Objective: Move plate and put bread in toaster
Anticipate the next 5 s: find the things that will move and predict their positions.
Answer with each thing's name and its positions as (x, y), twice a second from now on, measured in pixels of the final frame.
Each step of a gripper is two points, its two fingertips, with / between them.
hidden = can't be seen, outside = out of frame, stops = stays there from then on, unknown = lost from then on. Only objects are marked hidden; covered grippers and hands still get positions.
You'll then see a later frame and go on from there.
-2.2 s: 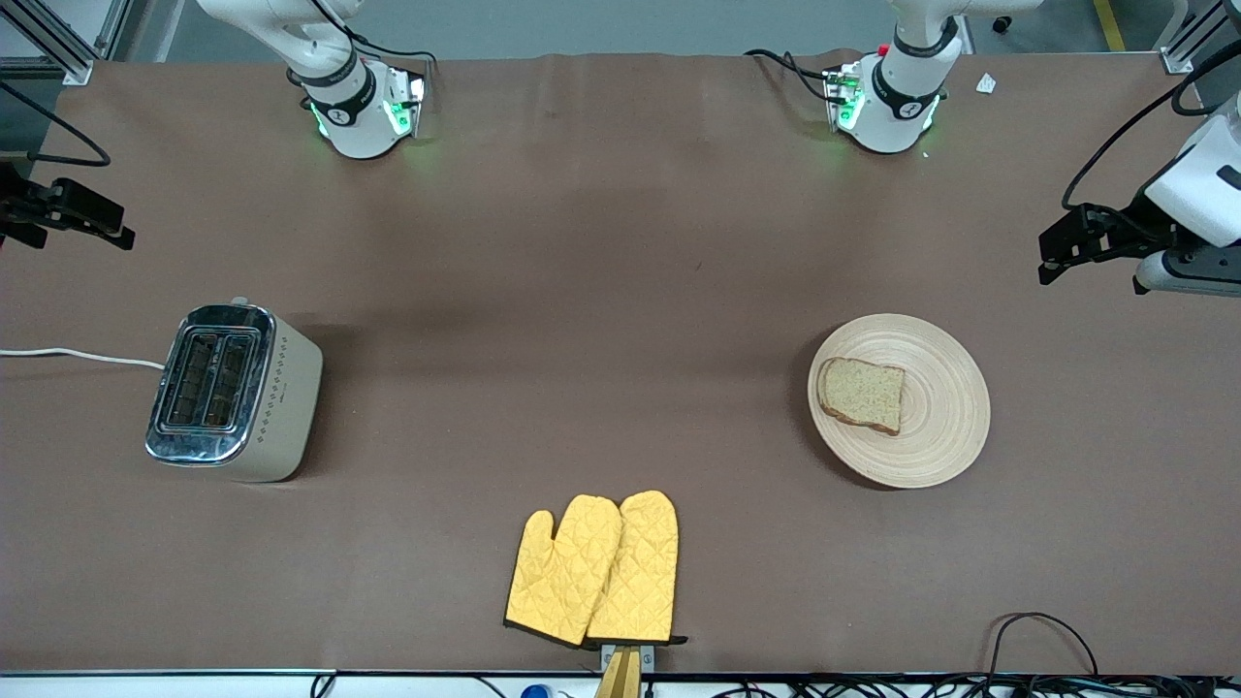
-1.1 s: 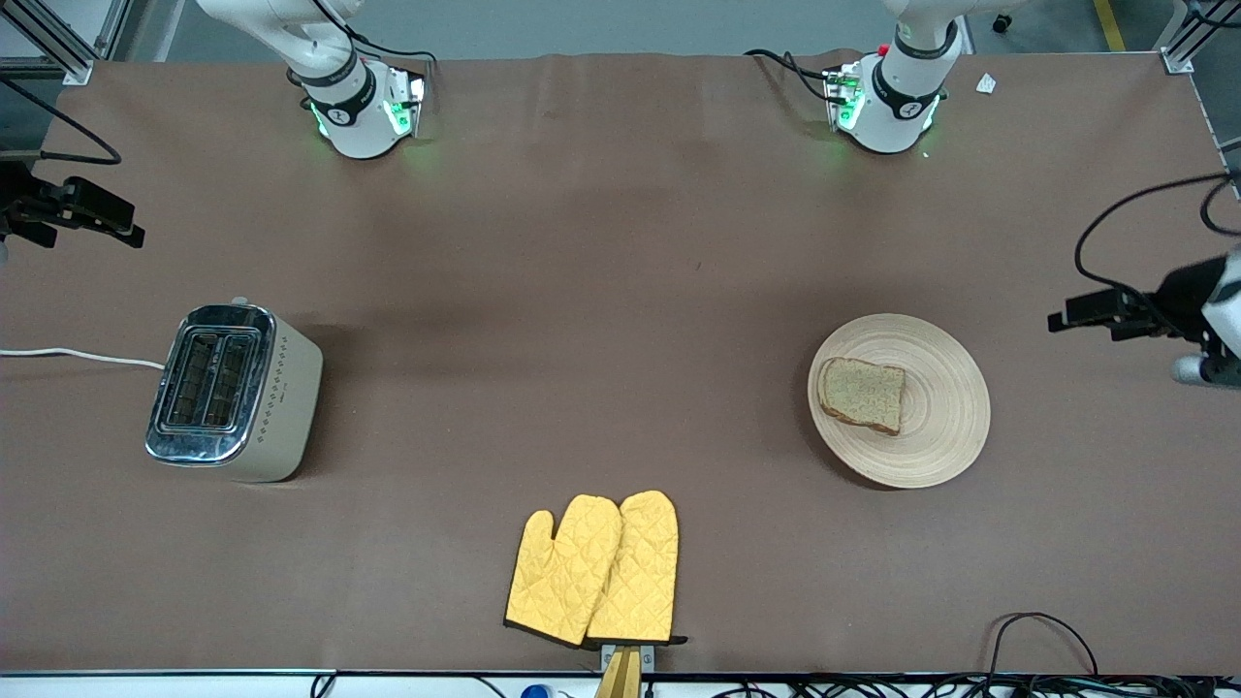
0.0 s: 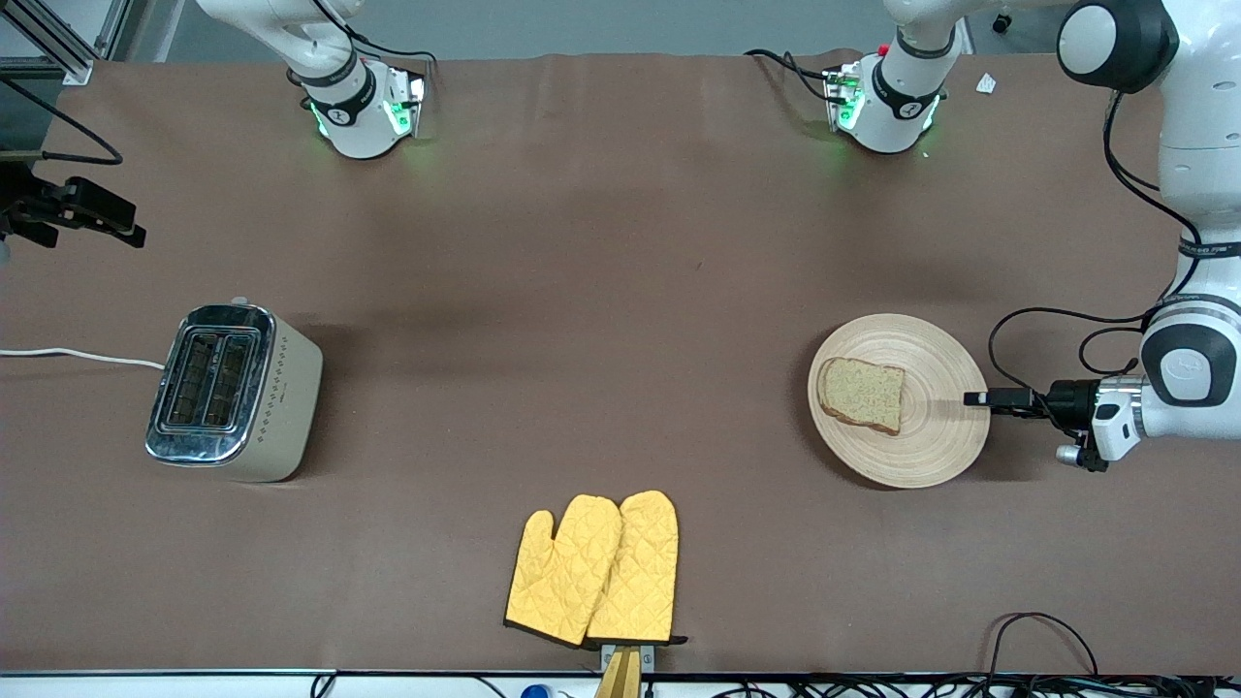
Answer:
round wooden plate: (898, 399) (890, 396) (882, 392) (784, 390) (642, 399) (512, 403) (487, 399) stops
slice of bread: (861, 394) (853, 388) (845, 383) (752, 377) (611, 391) (481, 401) (458, 397) stops
robot's left gripper: (966, 400)/(987, 407) (958, 402)/(968, 408) (954, 404)/(957, 408) (856, 412)/(857, 414) (706, 428)/(707, 429) (578, 405)/(581, 406) (553, 401)/(556, 401) (547, 401)/(558, 405) (577, 428)/(608, 437) (666, 433)/(699, 446) (827, 413)/(869, 435)
robot's right gripper: (59, 240)/(141, 240) (60, 239)/(141, 239) (58, 239)/(139, 239) (58, 239)/(138, 239) (56, 238)/(137, 239) (43, 237)/(123, 239) (44, 237)/(124, 239) (47, 237)/(127, 239) (59, 238)/(137, 239) (183, 276)/(251, 280) (311, 315)/(372, 325)

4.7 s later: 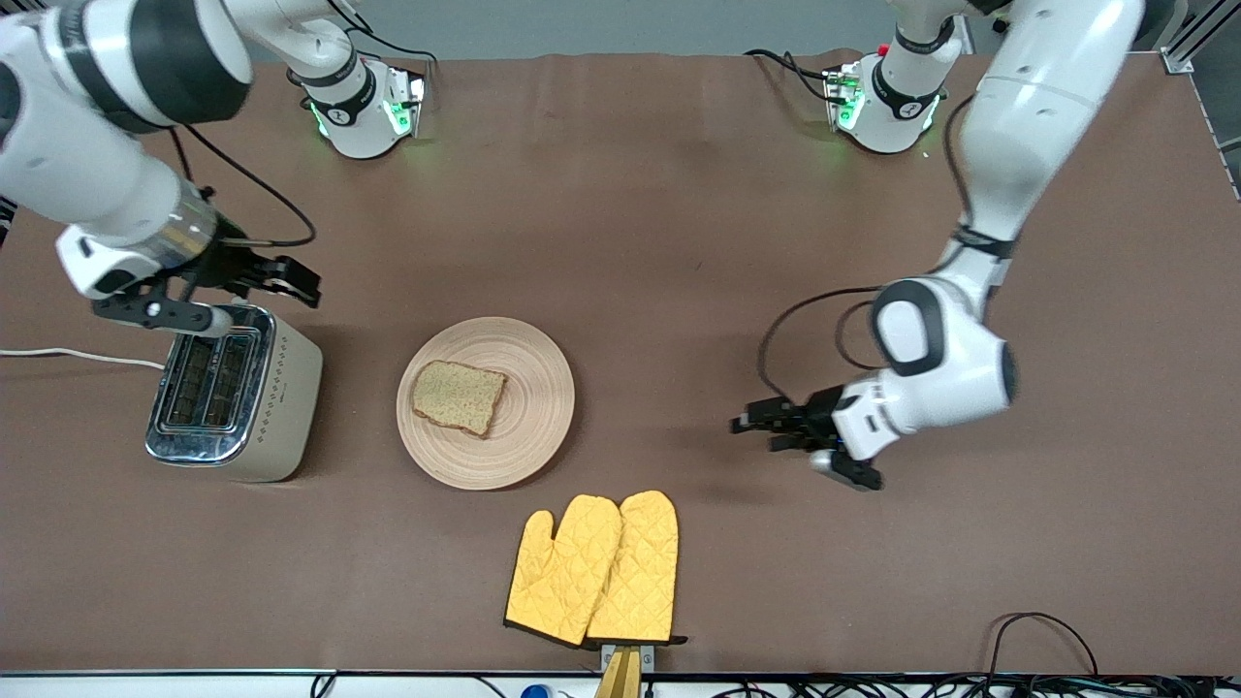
robot's left gripper: (729, 429)/(764, 445) (879, 388)/(928, 413) (999, 341)/(1070, 366) (1031, 304)/(1111, 311) (1037, 289)/(1117, 287) (1035, 277)/(1119, 284) (1057, 280)/(1143, 287) (1069, 297)/(1157, 301) stops
robot's right gripper: (247, 292)/(313, 301) (353, 345)/(410, 355) (381, 363)/(433, 375) (397, 369)/(441, 380) (404, 373)/(436, 381) (406, 373)/(436, 382) (409, 375)/(433, 382) (411, 377)/(430, 383) (414, 380)/(428, 385) (419, 382)/(421, 383) (415, 378)/(416, 378)

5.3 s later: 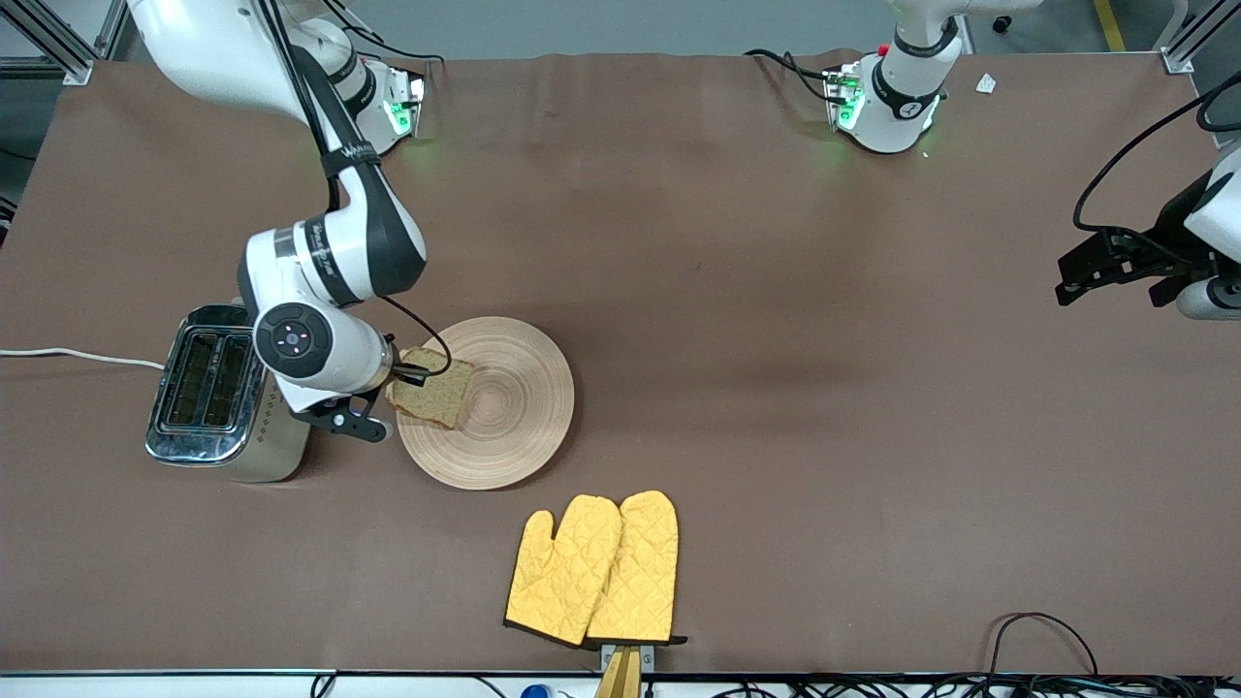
slice of bread: (431, 388) (364, 374) (291, 365) (244, 364) (224, 364) (217, 365) (209, 368) (200, 375) (200, 381) (200, 386) hidden
robot's right gripper: (395, 370)/(397, 370) (323, 353)/(325, 353) (244, 343)/(246, 343) (188, 335)/(190, 335) (166, 331)/(169, 331) (162, 337)/(164, 338) (144, 343)/(147, 343) (141, 345)/(143, 346) (139, 356)/(142, 356) (139, 363)/(141, 363) (147, 368)/(149, 369)

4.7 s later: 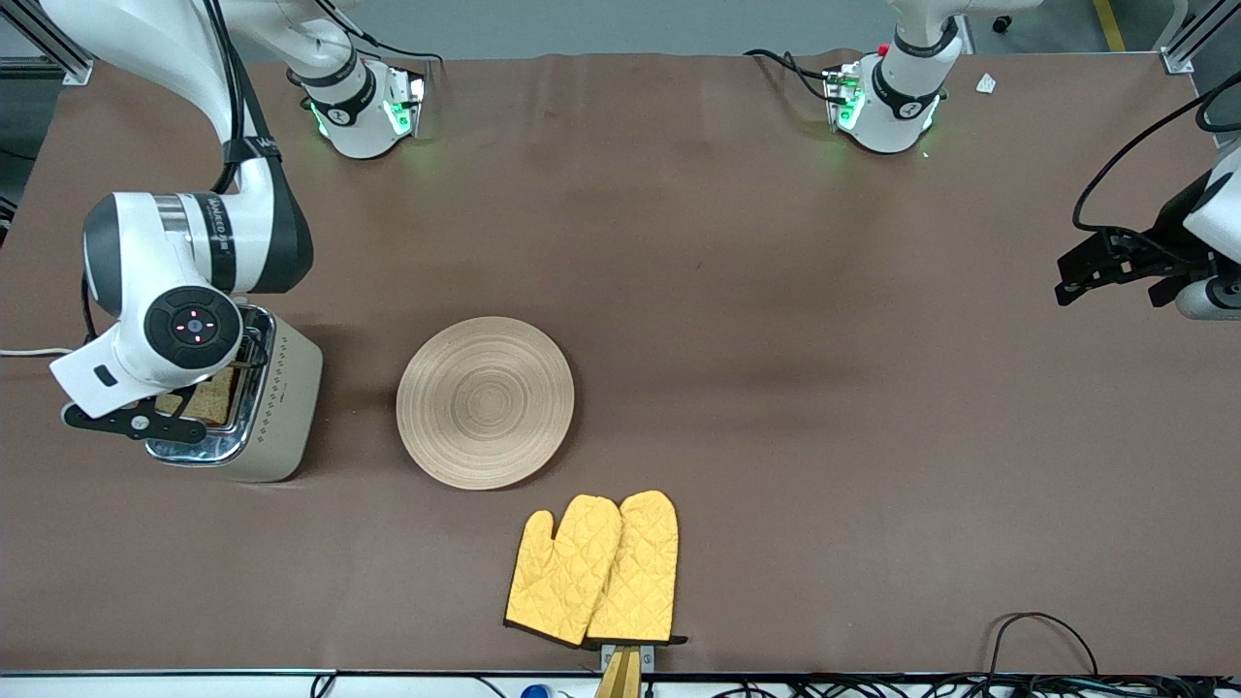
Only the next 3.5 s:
robot's right gripper: (141, 367)/(143, 367) (155, 369)/(157, 370) (194, 377)/(197, 377) (204, 364)/(257, 373) (184, 328)/(261, 345) (139, 291)/(218, 313) (60, 252)/(144, 262) (51, 250)/(132, 252)

